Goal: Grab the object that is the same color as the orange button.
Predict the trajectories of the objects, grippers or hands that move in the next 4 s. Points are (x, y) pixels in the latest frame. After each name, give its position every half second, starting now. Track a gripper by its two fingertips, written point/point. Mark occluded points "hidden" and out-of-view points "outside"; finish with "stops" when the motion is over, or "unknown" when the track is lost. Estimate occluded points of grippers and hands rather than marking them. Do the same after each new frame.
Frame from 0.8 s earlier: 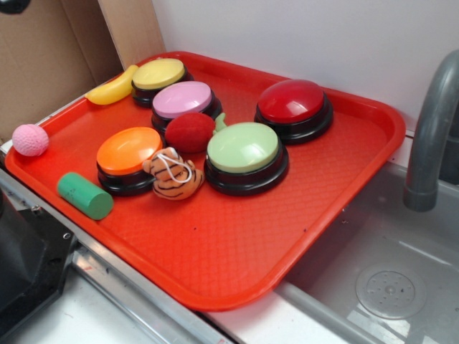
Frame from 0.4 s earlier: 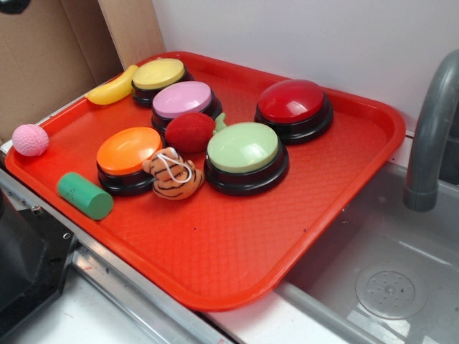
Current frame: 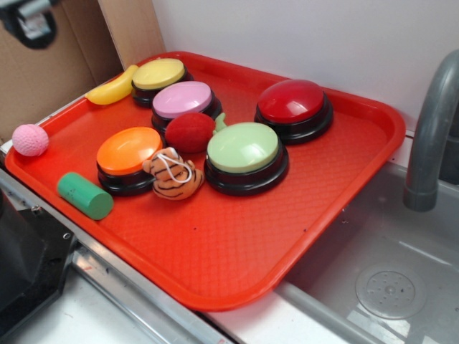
orange striped plush tiger: (174, 175) (174, 175) (174, 175) (174, 175) (174, 175) (168, 172) (157, 168) (96, 107) (59, 71)
robot's right gripper: (31, 21)/(56, 42) (119, 59)/(124, 96) (164, 103)/(164, 144) (184, 129)/(181, 171) (191, 143)/(187, 184) (192, 158)/(189, 186) (178, 149)/(180, 174) (111, 83)/(125, 100) (43, 53)/(66, 66)

